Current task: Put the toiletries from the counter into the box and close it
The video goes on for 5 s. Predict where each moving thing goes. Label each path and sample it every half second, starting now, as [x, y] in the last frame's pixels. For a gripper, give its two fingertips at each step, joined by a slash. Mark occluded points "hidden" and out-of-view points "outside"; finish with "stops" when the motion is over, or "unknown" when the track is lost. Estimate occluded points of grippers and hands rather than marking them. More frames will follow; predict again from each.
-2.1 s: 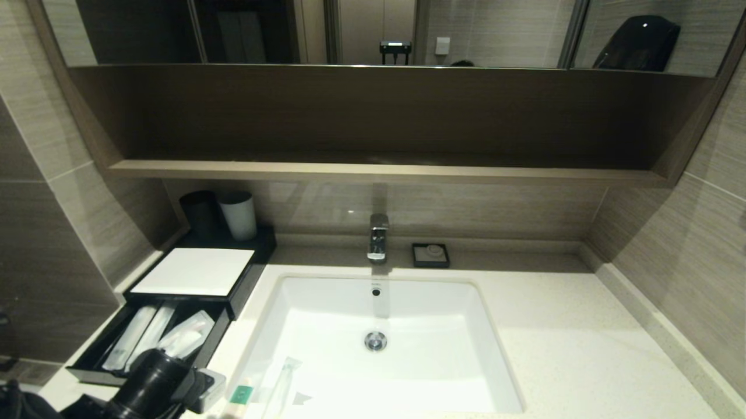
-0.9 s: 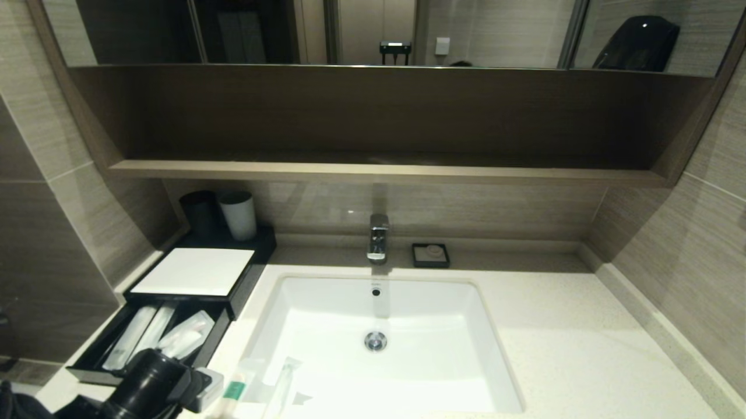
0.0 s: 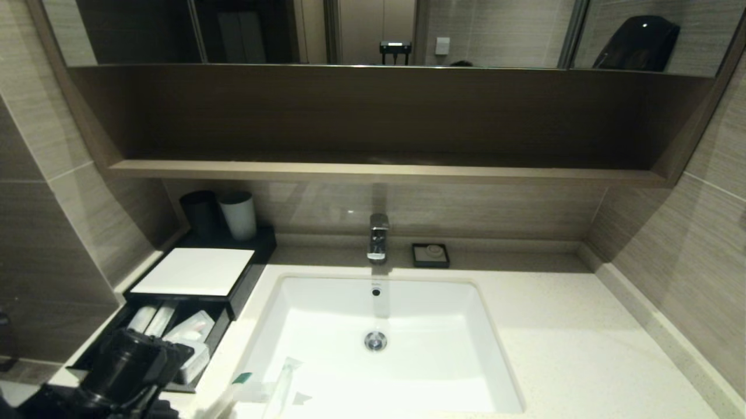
wrapped comb with green label: [228, 395] [210, 373] [188, 358] [166, 345] [149, 337] stops
robot's left gripper: outside [180, 399]/[182, 400] [149, 374]/[150, 374] [132, 354]/[134, 354] [111, 350]/[113, 350] [109, 342]/[111, 342] [125, 335]/[127, 335] [139, 337]/[140, 337] [139, 337]/[141, 337] [130, 342]/[132, 342] [136, 340]/[138, 340]

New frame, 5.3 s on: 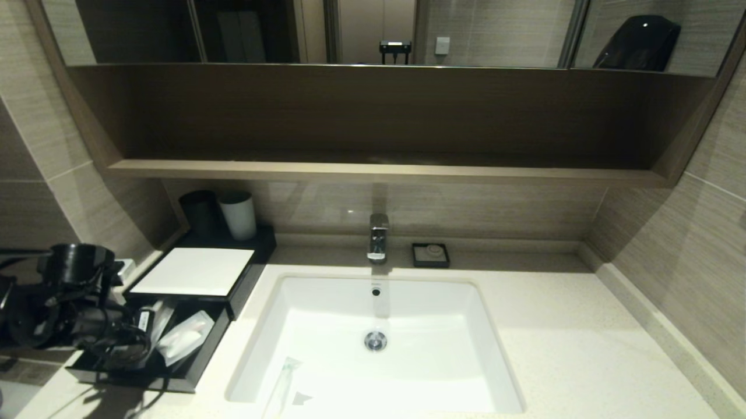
robot's left gripper: [137, 334]/[139, 334] [129, 327]/[130, 327] [133, 329]/[135, 329] [135, 328]/[137, 328] [118, 326]/[151, 324] [105, 311]/[157, 305] [140, 320]/[171, 316] [167, 354]/[168, 354] outside outside outside

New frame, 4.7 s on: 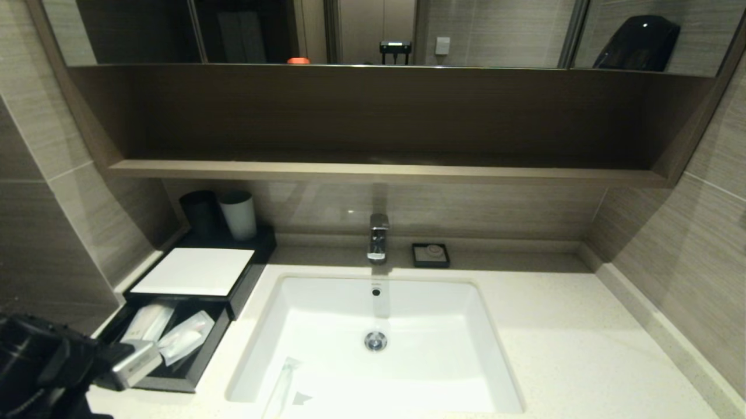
robot's left gripper: outside outside outside outside outside outside outside outside outside outside [233, 416]/outside

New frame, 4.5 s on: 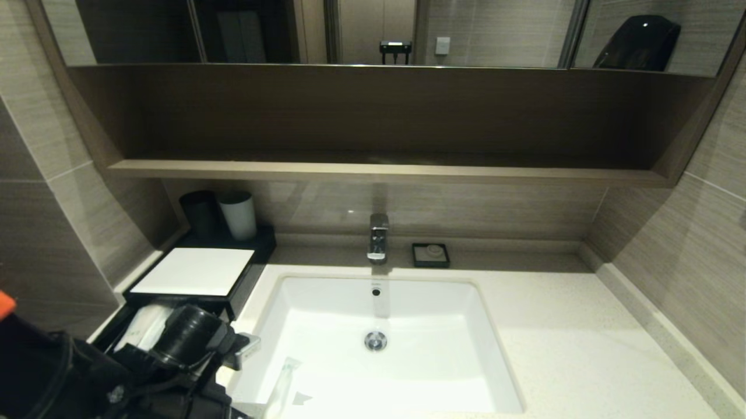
robot's left gripper: outside [234, 417]/outside [226, 408]/outside [223, 410]/outside [220, 409]/outside [219, 409]/outside [217, 410]/outside [215, 410]/outside [208, 407]/outside stops

